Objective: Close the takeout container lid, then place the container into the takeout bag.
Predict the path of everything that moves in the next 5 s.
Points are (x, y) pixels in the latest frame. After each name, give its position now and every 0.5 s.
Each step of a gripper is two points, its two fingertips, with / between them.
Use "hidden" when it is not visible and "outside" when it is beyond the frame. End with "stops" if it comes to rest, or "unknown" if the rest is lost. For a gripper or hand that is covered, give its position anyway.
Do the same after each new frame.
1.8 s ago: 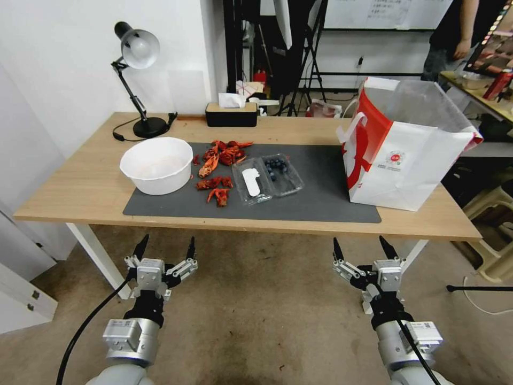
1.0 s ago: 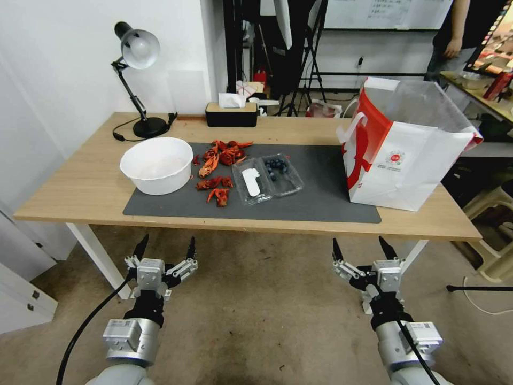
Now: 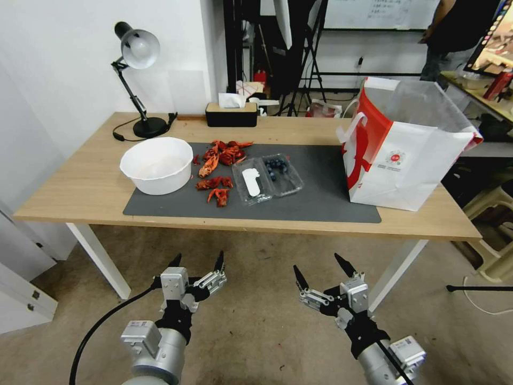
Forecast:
robot's right gripper: (334, 256)/(295, 268) (338, 239)/(300, 252) (334, 207)/(300, 217) (318, 175)/(287, 179) (317, 162)/(285, 166) (312, 169)/(282, 172) (314, 168)/(283, 172) (313, 175)/(283, 179) (314, 177)/(284, 180) (322, 179)/(292, 181) (328, 180)/(297, 182)

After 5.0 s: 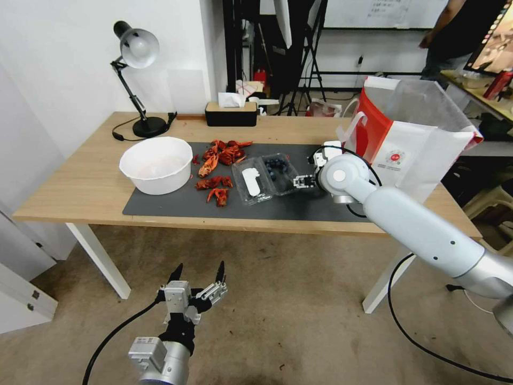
robot's left gripper: (184, 265)/(223, 263) (184, 265)/(223, 262) (186, 265)/(225, 262) (186, 265)/(225, 262) (186, 265)/(225, 262) (184, 263)/(223, 260) (184, 263)/(224, 260) (185, 262)/(225, 259) (187, 253)/(225, 247) (200, 233)/(226, 217) (222, 216)/(238, 196)
robot's right gripper: (328, 180)/(297, 182) (333, 183)/(302, 184) (334, 192)/(302, 193) (330, 198)/(298, 198) (332, 189)/(300, 190) (337, 164)/(305, 167) (359, 192)/(323, 200) (380, 231)/(341, 233) (375, 239)/(336, 241) (366, 235)/(329, 239) (365, 237)/(328, 241)

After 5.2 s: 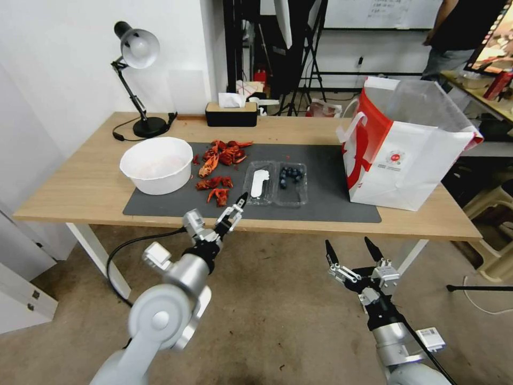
robot's left gripper: (231, 215)/(248, 195) (253, 204)/(271, 183) (264, 203)/(283, 182) (269, 208)/(288, 187) (267, 209)/(286, 188) (262, 209)/(282, 188) (261, 208)/(280, 187) (263, 207)/(281, 185) (266, 204)/(283, 182) (268, 198)/(284, 176) (267, 192)/(285, 175)
robot's right gripper: (365, 238)/(327, 242) (367, 241)/(329, 244) (371, 243)/(333, 245) (373, 244)/(335, 245) (376, 245)/(338, 246) (373, 247)/(336, 247) (371, 248)/(334, 249) (370, 250)/(333, 251) stops

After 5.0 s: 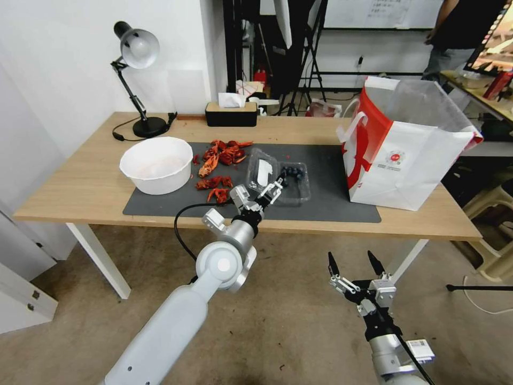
clear plastic takeout container: (278, 178) (281, 178) (288, 178) (295, 179) (298, 179) stops
robot's left gripper: (267, 192)/(285, 175) (266, 187)/(285, 174) (273, 181)/(291, 173) (283, 176)/(301, 173) (297, 175)/(316, 175) (312, 177)/(328, 177) (306, 184)/(312, 184) (308, 191)/(308, 191) stops
robot's right gripper: (367, 252)/(330, 254) (368, 253)/(330, 255) (369, 254)/(331, 256) (370, 254)/(331, 256) (371, 254)/(332, 256) (370, 255)/(332, 257) (368, 254)/(330, 256) (373, 241)/(335, 242) (378, 198)/(355, 186) (348, 178)/(327, 164) (337, 175)/(312, 167)

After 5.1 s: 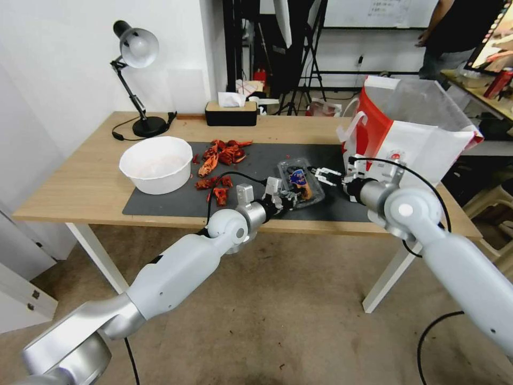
clear plastic takeout container: (301, 182) (300, 182) (298, 182) (297, 183) (298, 178) (300, 166) (301, 162) (314, 153) (351, 100) (388, 47) (402, 66)
robot's left gripper: (305, 190)/(305, 190) (302, 190)/(302, 190) (300, 188)/(300, 188) (299, 188)/(299, 188) (291, 177)/(291, 177) (244, 187)/(245, 187) (211, 216)/(224, 220) (182, 231)/(215, 234) (175, 238)/(209, 239) (177, 242)/(211, 241) (180, 243)/(213, 242)
robot's right gripper: (333, 175)/(309, 167) (319, 184)/(294, 177) (307, 185)/(287, 180) (302, 185)/(294, 183) (300, 177)/(300, 177) (301, 161)/(300, 161) (299, 159)/(299, 159) (309, 160)/(309, 160) (319, 120)/(319, 120) (399, 46)/(399, 46) (443, 62)/(443, 62)

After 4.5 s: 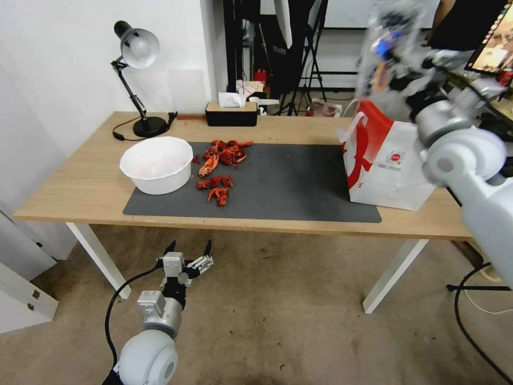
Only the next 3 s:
clear plastic takeout container: (388, 47) (402, 66) (417, 85) (406, 111) hidden hidden hidden
robot's right gripper: (399, 46)/(399, 46) (443, 62)/(443, 62) (436, 86)/(423, 84) (435, 90)/(399, 82) (395, 79)/(355, 82) (378, 156)/(340, 164) (385, 215)/(346, 217)

